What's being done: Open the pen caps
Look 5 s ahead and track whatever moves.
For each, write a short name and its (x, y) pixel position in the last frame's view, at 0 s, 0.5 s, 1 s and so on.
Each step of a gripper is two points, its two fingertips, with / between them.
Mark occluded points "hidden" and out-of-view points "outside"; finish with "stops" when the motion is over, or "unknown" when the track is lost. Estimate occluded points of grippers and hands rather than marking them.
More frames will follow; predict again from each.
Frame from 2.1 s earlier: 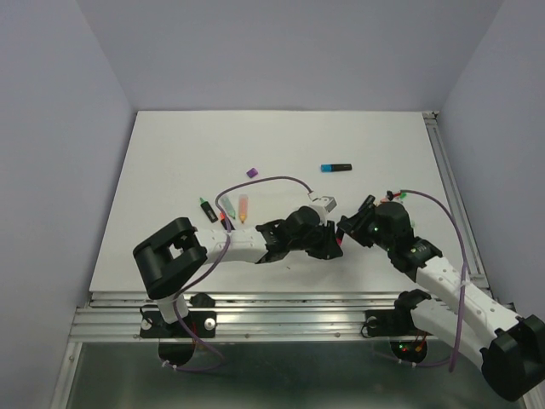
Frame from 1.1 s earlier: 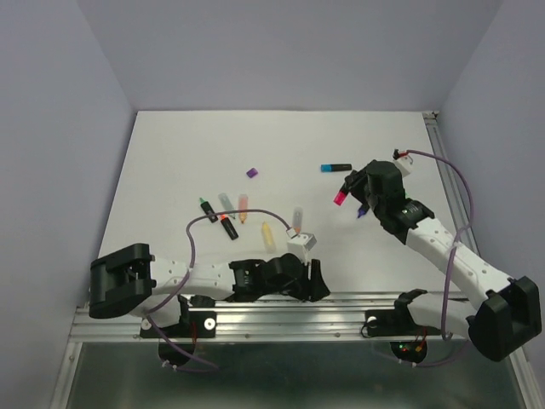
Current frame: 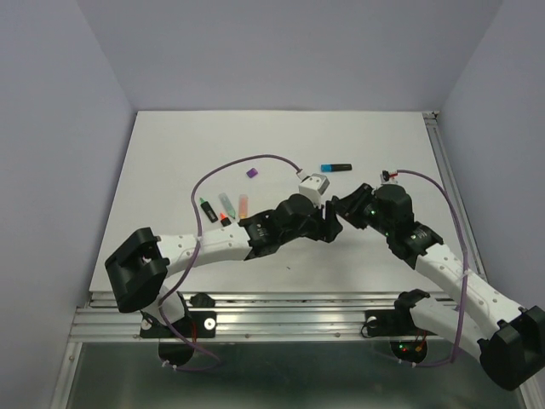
black highlighter with pink tip: (335, 212) (334, 210) (331, 209) (329, 210) (327, 205) (376, 172) (378, 215) (378, 229) stops
robot's left gripper: (324, 221)/(342, 227) (326, 223)/(342, 229) (326, 223)/(331, 225) (330, 223)/(335, 225) (322, 230)/(326, 231) (302, 278)/(306, 279) (255, 235)/(260, 233) (245, 234)/(252, 232) (237, 235)/(264, 229) (237, 226)/(263, 221) (236, 231)/(262, 226)
robot's right gripper: (329, 204)/(333, 208) (329, 202)/(333, 205) (327, 201)/(331, 204) (321, 202)/(324, 205) (318, 194)/(324, 197) (372, 159)/(378, 164) (377, 214)/(383, 218) (375, 221)/(387, 228) (366, 198)/(389, 214) (340, 165)/(359, 183) (338, 156)/(352, 171)

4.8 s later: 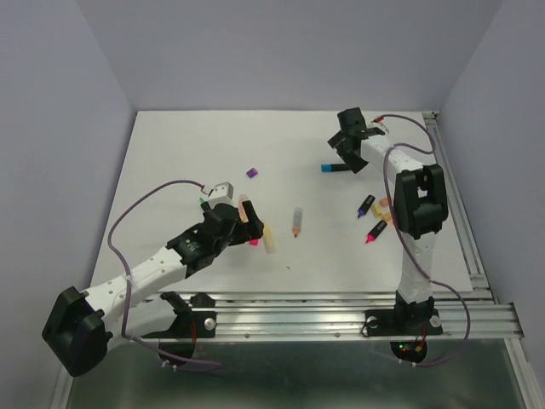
black highlighter with blue tip: (338, 168) (338, 168) (333, 182) (323, 199) (312, 209) (308, 210) (309, 211) (312, 213) (316, 212) (361, 177) (361, 212)
blue pen cap: (326, 168) (326, 168) (325, 189) (320, 210) (311, 223) (308, 225) hidden hidden hidden hidden hidden
robot's left gripper: (236, 229)/(262, 224) (236, 230)/(262, 226) (236, 230)/(262, 226) (271, 232)/(290, 235) (294, 240)/(313, 245) (306, 228)/(321, 231) (313, 227)/(317, 228) (316, 232)/(320, 232) (318, 232)/(322, 233) (305, 295)/(309, 296) (263, 241)/(268, 239)
robot's right gripper: (338, 148)/(353, 166) (338, 162)/(348, 172) (338, 168)/(343, 172) (321, 191)/(327, 193) (306, 206)/(311, 207) (302, 210)/(306, 211) (303, 210)/(307, 212) (295, 211)/(311, 216) (302, 205)/(308, 207) (357, 153)/(363, 157) (355, 213)/(361, 216)

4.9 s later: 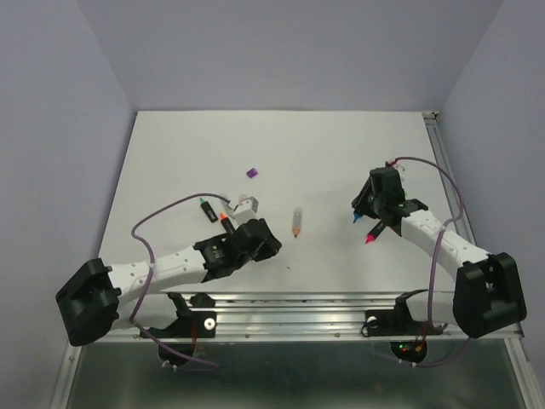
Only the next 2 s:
black highlighter with blue tip: (362, 210) (360, 222) (359, 229) stops
robot's left gripper: (275, 245)/(280, 244) (248, 237)/(254, 235) (243, 235)/(264, 230) (216, 216)/(242, 203) (201, 225)/(224, 207)
robot's right gripper: (354, 200)/(360, 203) (355, 223)/(361, 226) (350, 216)/(372, 228) (365, 194)/(389, 209) (381, 206)/(405, 222)

